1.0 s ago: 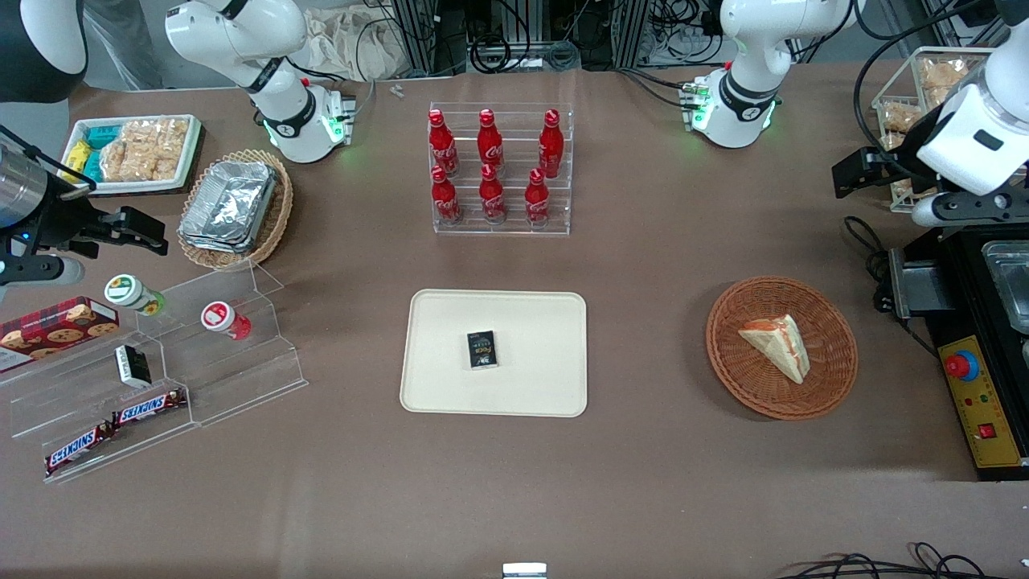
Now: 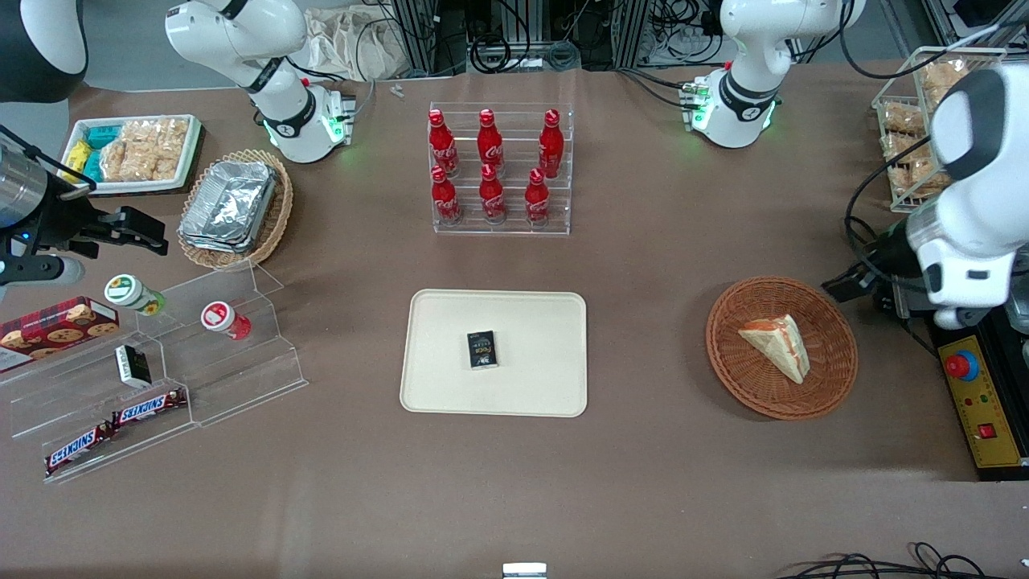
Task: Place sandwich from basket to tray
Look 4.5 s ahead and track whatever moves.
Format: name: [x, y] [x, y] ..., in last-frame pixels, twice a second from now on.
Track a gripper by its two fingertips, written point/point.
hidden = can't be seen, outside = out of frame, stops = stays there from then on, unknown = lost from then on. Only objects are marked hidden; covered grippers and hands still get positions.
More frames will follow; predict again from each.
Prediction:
triangular wrapped sandwich: [778, 344] [778, 344] [778, 344] [764, 342] [695, 333] [625, 324] [584, 329] [564, 346] stops
right gripper: [831, 299]/[823, 286] [787, 335]/[783, 323] [769, 354]/[772, 339] [757, 352]/[763, 338] [686, 342]/[699, 334] [615, 332]/[635, 330] [573, 339]/[595, 339] [554, 359]/[575, 359] [610, 345]/[636, 347] [719, 298]/[748, 301]

